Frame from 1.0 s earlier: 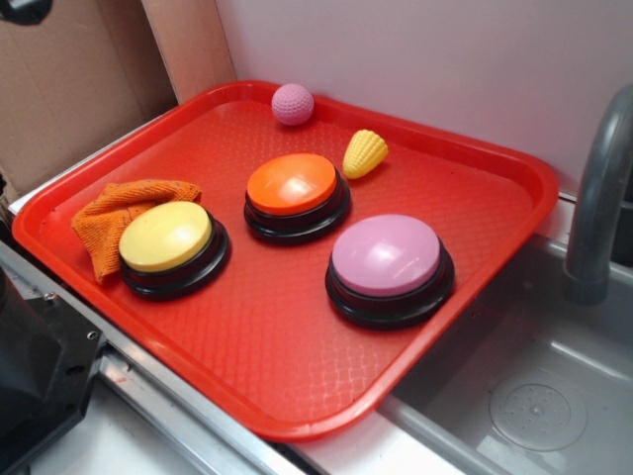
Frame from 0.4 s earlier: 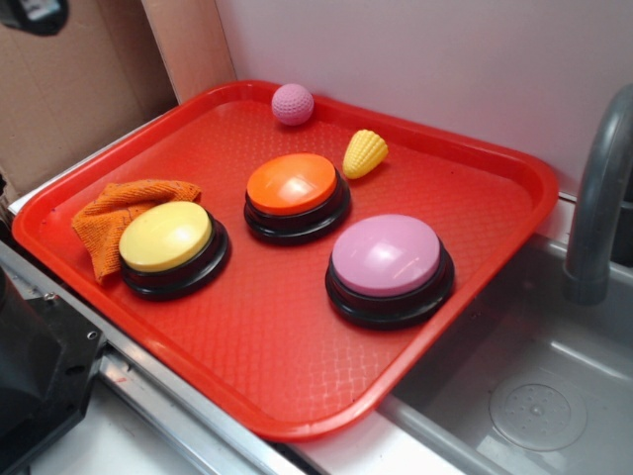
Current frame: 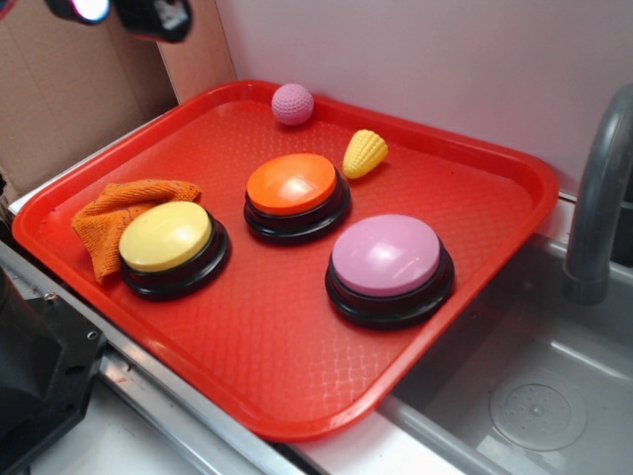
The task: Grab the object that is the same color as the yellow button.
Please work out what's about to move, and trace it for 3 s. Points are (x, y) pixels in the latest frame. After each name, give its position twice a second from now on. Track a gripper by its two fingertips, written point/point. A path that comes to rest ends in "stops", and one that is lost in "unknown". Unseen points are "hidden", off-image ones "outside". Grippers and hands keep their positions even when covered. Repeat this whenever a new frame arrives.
yellow toy corn: (364, 153) (364, 153) (364, 153) (364, 153) (355, 146) (333, 126) (312, 107)
robot's right gripper: (101, 27)/(166, 39) (212, 77)/(280, 87) (279, 114)/(346, 124) (318, 144)/(383, 155) (340, 159)/(395, 168) (345, 162)/(385, 169) (301, 110)/(343, 118)

